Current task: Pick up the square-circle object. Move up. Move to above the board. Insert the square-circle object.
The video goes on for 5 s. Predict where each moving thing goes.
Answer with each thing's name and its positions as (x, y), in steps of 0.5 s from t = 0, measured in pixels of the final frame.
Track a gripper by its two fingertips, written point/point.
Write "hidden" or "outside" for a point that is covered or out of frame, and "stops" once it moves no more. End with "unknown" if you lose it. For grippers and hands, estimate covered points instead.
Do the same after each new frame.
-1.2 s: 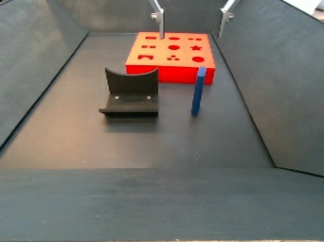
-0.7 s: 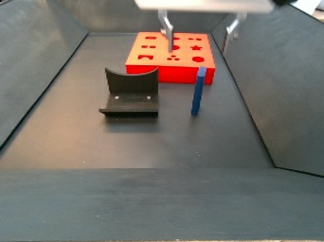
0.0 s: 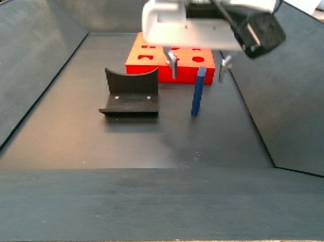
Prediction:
blue two-pronged peg: (198, 91) (198, 91) (198, 91) (199, 81) (200, 68) (198, 44) (200, 5) (205, 0) hidden hidden hidden
gripper: (177, 76)/(216, 79) (190, 84)/(208, 86) (190, 84)/(208, 85) (190, 81)/(208, 83) (192, 61)/(211, 63) (189, 32)/(210, 36) outside outside outside outside outside

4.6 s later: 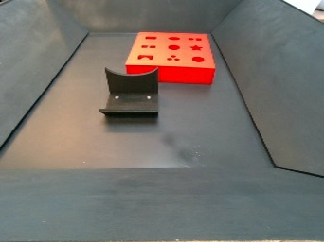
blue two-pronged peg: hidden hidden hidden hidden (185, 5) (185, 9) (189, 12) (193, 17) (195, 21) (198, 25) (197, 34)
gripper: outside outside outside outside outside (183, 3)/(186, 6) (189, 4)/(189, 8) (194, 9)/(194, 12) (194, 13)/(195, 17) (199, 17)/(200, 21) (198, 27)/(198, 31)

